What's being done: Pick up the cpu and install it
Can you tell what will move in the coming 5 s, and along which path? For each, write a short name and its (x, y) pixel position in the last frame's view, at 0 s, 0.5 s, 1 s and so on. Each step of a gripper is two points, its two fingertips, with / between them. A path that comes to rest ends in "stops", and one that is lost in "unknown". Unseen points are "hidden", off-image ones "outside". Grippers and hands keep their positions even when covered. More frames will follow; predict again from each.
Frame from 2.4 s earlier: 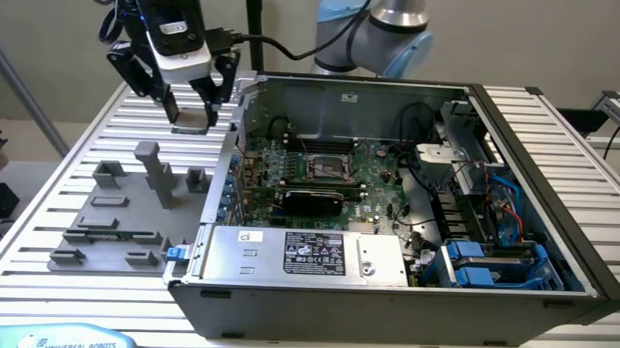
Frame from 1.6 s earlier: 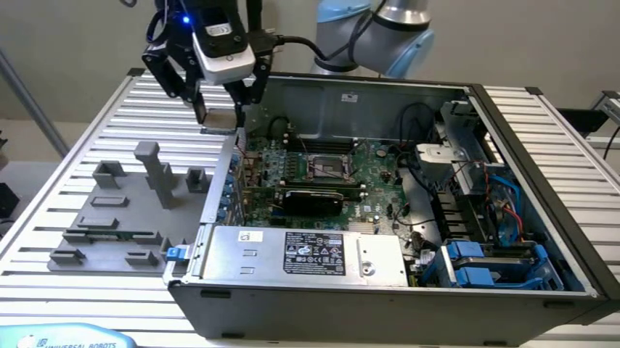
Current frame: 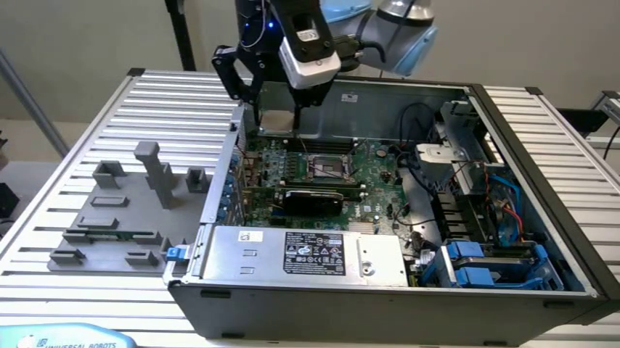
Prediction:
square silver CPU: (277, 123) (288, 121) (299, 119) (309, 117) (320, 116) (329, 115) (335, 114) stops
gripper: (296, 126)/(264, 124) (312, 126)/(280, 124) (320, 124)/(290, 121) (326, 121)/(297, 119) (335, 119)/(307, 117) (343, 118)/(316, 116) (348, 118)/(322, 116) stops

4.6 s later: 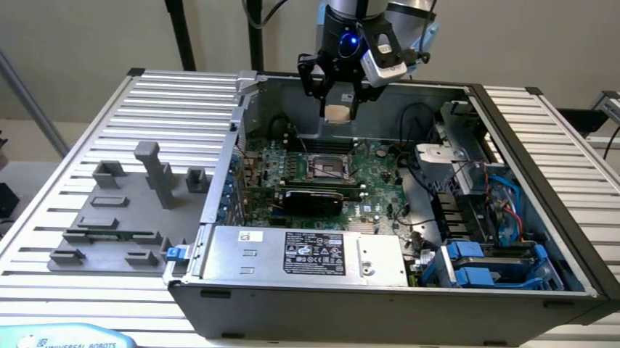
gripper: (350, 118)/(324, 116) (350, 118)/(324, 116) (351, 119)/(325, 116) (351, 120)/(326, 116) (352, 122)/(326, 116) (353, 123)/(328, 116) (353, 125)/(329, 116) (353, 126)/(330, 117) (353, 128)/(331, 117) stops

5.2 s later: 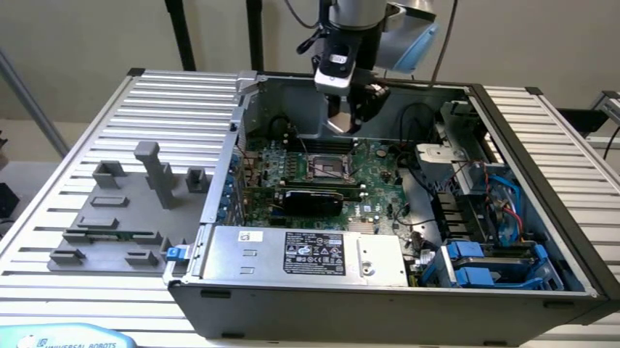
square silver CPU: (340, 124) (340, 125) (340, 127) (341, 129) (341, 130) (341, 132) (341, 134) (340, 136) (340, 139) (339, 141) (333, 144)
gripper: (353, 132)/(334, 119) (352, 134)/(336, 120) (352, 136)/(337, 121) (351, 138)/(338, 123) (350, 140)/(339, 124) (349, 143)/(340, 127) (347, 146)/(341, 129) (346, 148)/(342, 131) (344, 150)/(342, 133) (342, 152)/(341, 136) (335, 154)/(334, 137)

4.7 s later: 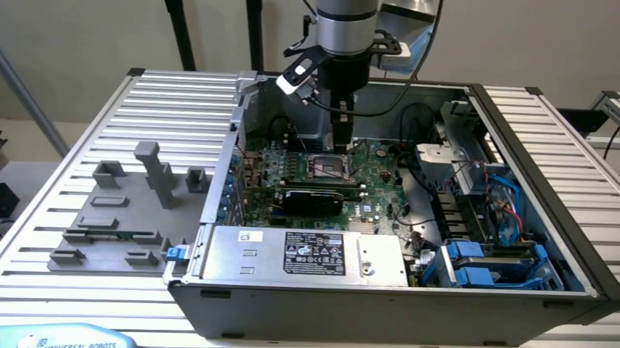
square silver CPU: (337, 142) (331, 145) (329, 148) (329, 152) (330, 153) (330, 155) stops
gripper: (340, 153)/(339, 136) (331, 156)/(330, 139) (330, 162)/(329, 145) (330, 164)/(329, 147) (331, 165)/(330, 148) (331, 167)/(330, 150) stops

